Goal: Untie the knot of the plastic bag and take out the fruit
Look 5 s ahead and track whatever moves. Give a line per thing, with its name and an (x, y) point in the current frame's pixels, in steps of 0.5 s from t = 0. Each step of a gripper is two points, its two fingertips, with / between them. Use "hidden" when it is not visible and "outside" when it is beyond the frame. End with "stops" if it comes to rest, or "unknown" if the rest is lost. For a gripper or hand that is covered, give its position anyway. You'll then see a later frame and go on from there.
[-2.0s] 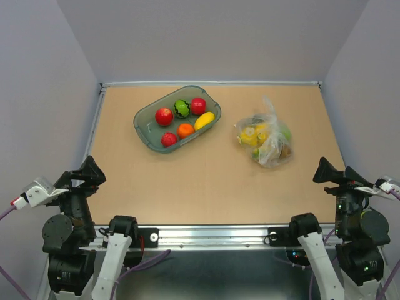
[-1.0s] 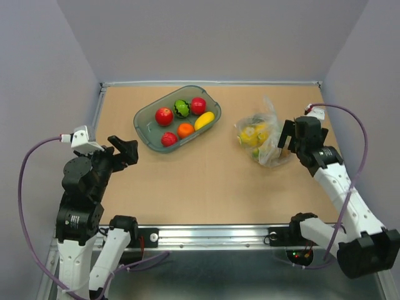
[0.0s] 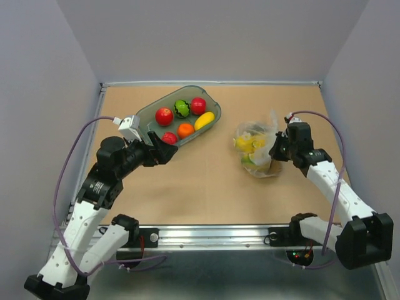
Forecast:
clear printed plastic bag: (258, 148) (253, 161) (248, 171) (248, 174) (247, 173) (239, 166) (227, 169) (226, 167) (225, 167) (222, 166) (217, 166)
yellow-green mango: (253, 163) (246, 174) (241, 182) (241, 184) (243, 185) (242, 179) (233, 182) (233, 181) (233, 181) (229, 181) (222, 182)
yellow lemon: (243, 144) (235, 155) (230, 162) (231, 166) (228, 170) (218, 176) (209, 181) (209, 177) (210, 178) (207, 178) (201, 178)
yellow bell pepper: (258, 141) (251, 152) (246, 160) hidden (242, 163) (231, 169) (219, 172) (220, 169) (221, 170) (218, 169) (213, 169)
green pear: hidden hidden (268, 172) (267, 175) hidden (251, 165) (240, 167) (238, 167) (238, 167) (235, 166) (231, 166)
brown kiwi-like fruit: (274, 167) (268, 178) (262, 186) (264, 187) (266, 185) (270, 173) (258, 173) (251, 172) hidden hidden (246, 175)
robot's left gripper: (161, 149)/(177, 147) (206, 157)/(225, 161) (227, 133)/(244, 146) (245, 150)/(255, 167) (242, 156)/(242, 156) (203, 157)/(203, 157) (193, 166)/(193, 166) (206, 154)/(206, 154) (207, 158)/(207, 158) (204, 155)/(204, 155) (182, 163)/(182, 163)
robot's right gripper: (268, 152)/(268, 152) (250, 171)/(255, 172) (258, 161)/(275, 164) (263, 169)/(263, 169) (266, 166)/(266, 166) (286, 151)/(286, 151) (267, 147)/(277, 147) (238, 156)/(250, 147) (230, 163)/(241, 152) (244, 152)/(244, 152) (278, 136)/(278, 136)

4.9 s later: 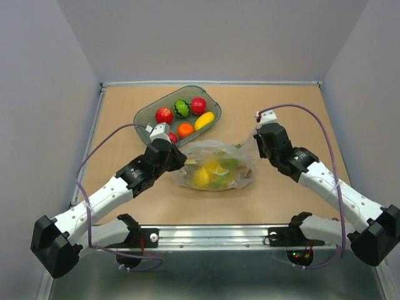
clear printed plastic bag: (216, 165) (220, 169) (220, 171) (220, 171) (220, 171) (224, 170) (216, 169) (229, 151) (231, 147) stops
yellow-green mango: (222, 181) (221, 186) (221, 187) hidden (224, 188) (224, 188) (221, 191) (236, 181) (238, 165) (236, 161) (236, 161)
yellow lemon: (201, 178) (201, 179) (201, 181) hidden hidden (202, 184) (200, 187) (212, 178) (214, 171) (213, 168) (214, 166)
yellow bell pepper: (212, 167) (213, 174) (212, 175) hidden hidden (212, 169) (209, 173) (224, 166) (222, 157) (219, 153) (218, 150)
green pear: (230, 164) (234, 169) (233, 169) hidden hidden (233, 172) (229, 172) (244, 162) (240, 147) (234, 142) (233, 143)
brown kiwi-like fruit: (245, 173) (247, 179) (247, 179) hidden hidden (246, 181) (242, 181) (260, 165) (254, 146) hidden hidden
robot's left gripper: (186, 157)/(186, 157) (177, 165)/(187, 163) (213, 154)/(226, 169) (221, 164)/(225, 183) (222, 166)/(222, 166) (210, 150)/(210, 150) (186, 141)/(186, 141) (174, 134)/(174, 134) (195, 141)/(195, 141) (207, 150)/(207, 150) (198, 145)/(198, 145)
robot's right gripper: (264, 142)/(264, 142) (269, 138)/(269, 138) (255, 137)/(274, 131) (258, 139)/(278, 133) (256, 140)/(276, 134) (246, 136)/(265, 130) (245, 150)/(256, 148) (281, 116)/(281, 116) (272, 113)/(295, 113) (246, 125)/(266, 124) (233, 137)/(251, 137)

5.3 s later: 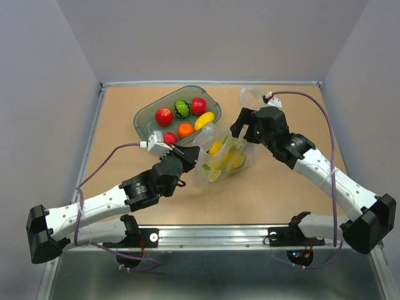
clear printed plastic bag: (227, 146) (226, 152) (230, 158) (232, 158) (232, 158) (233, 160) (231, 157) (224, 157) stops
yellow lemon: (214, 165) (214, 167) (213, 168) (213, 168) (214, 168) hidden (214, 169) (211, 172) (209, 173) (208, 172) (213, 170)
yellow bell pepper: (216, 149) (220, 153) (222, 156) (224, 156) (225, 157) hidden (221, 152) (212, 154) (210, 154) (211, 154) (213, 156)
green pear: (233, 144) (233, 145) (235, 147) (236, 146) hidden hidden (233, 144) (225, 143) (220, 142) stops
brown kiwi-like fruit: hidden hidden hidden (249, 142) hidden hidden (244, 143) (238, 141) hidden hidden hidden
robot's left gripper: (197, 147)/(197, 147) (190, 153)/(190, 153) (182, 164)/(186, 161) (186, 122)/(208, 124) (226, 120)/(245, 133) (218, 148)/(234, 162) (208, 154)/(210, 155) (173, 158)/(173, 158) (185, 153)/(185, 153) (191, 153)/(191, 153) (188, 161)/(188, 161)
robot's right gripper: (232, 126)/(251, 131) (250, 146)/(250, 146) (255, 162)/(255, 162) (264, 156)/(264, 156) (264, 155)/(264, 155) (264, 156)/(264, 156) (266, 155)/(266, 155) (276, 157)/(276, 157) (255, 145)/(276, 145) (231, 143)/(248, 131) (227, 156)/(241, 142)

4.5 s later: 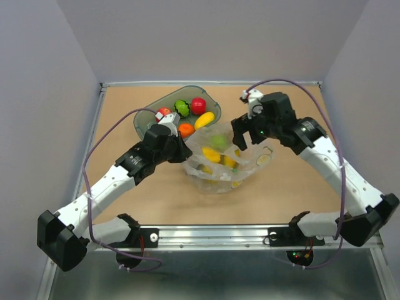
clear printed plastic bag: (226, 157) (226, 159) (227, 159) (230, 158) (233, 157) (238, 159) (237, 161) (234, 162) (231, 163) stops
yellow lemon: (208, 172) (212, 170) (216, 169) (216, 169) (216, 170) (220, 168) (219, 169) (218, 170) (215, 171) stops
yellow bell pepper: (211, 154) (213, 156) (214, 156) hidden hidden (219, 154) (218, 154) (219, 156) (218, 157) stops
green pear: (219, 142) (219, 142) (220, 142) hidden hidden (230, 144) (228, 143) (229, 146) (228, 147) (225, 147) (223, 147)
robot's left gripper: (191, 153)/(191, 153) (189, 160)/(189, 160) (188, 168)/(188, 168) (184, 135)/(198, 141) (228, 143)/(237, 149) (213, 189)/(218, 192) (207, 185)/(220, 190) (210, 171)/(226, 176) (187, 170)/(202, 170) (196, 168)/(214, 171) (201, 173)/(219, 178)
robot's right gripper: (233, 141)/(251, 129) (225, 157)/(239, 142) (248, 135)/(248, 135) (251, 133)/(251, 133) (251, 133)/(251, 133) (267, 124)/(267, 124) (260, 120)/(276, 120) (238, 131)/(249, 129) (257, 172)/(264, 175) (247, 152)/(261, 155) (224, 148)/(235, 148)

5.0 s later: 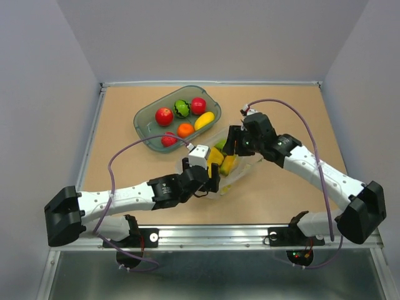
yellow-green mango: (228, 164) (233, 165) (234, 165) (233, 166) (235, 164) (236, 159) (230, 134) (206, 113) (191, 117) stops
robot's left gripper: (201, 173)/(219, 178) (199, 181)/(217, 185) (202, 174)/(220, 178) (198, 155)/(218, 158) (162, 152)/(183, 152) (151, 158)/(172, 157) (149, 157)/(169, 156) (148, 156)/(168, 155) (148, 155)/(169, 154) (156, 155)/(177, 157) (160, 156)/(180, 159)
robot's right gripper: (224, 148)/(235, 148) (251, 176)/(261, 178) (238, 146)/(256, 150) (231, 151)/(246, 155) (227, 158)/(243, 164) (231, 151)/(245, 154) (223, 123)/(238, 124) (200, 106)/(214, 106) (194, 108)/(211, 109) (214, 107)/(233, 106) (216, 166)/(232, 163)

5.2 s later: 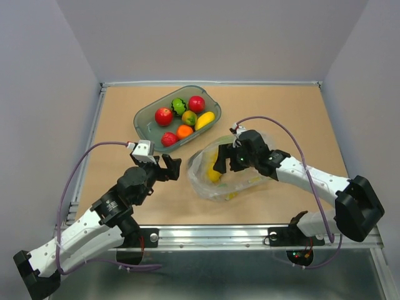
yellow lemon: (215, 173) (215, 173) (213, 174) (216, 173) (218, 173) (219, 173) (220, 174) hidden hidden (230, 154) hidden
robot's left gripper: (160, 157)/(180, 159) (153, 156)/(174, 157) (154, 156)/(175, 157) (157, 157)/(177, 158) (165, 152)/(185, 155) (219, 138)/(239, 147) (223, 162)/(238, 171) (214, 166)/(229, 177) (216, 170)/(230, 180) (217, 145)/(234, 153) (150, 116)/(167, 112)
robot's right gripper: (213, 168)/(228, 165) (209, 169)/(224, 165) (204, 174)/(218, 169) (214, 166)/(214, 166) (225, 164)/(234, 162) (232, 184)/(245, 185) (234, 185)/(248, 187) (236, 187)/(250, 190) stops

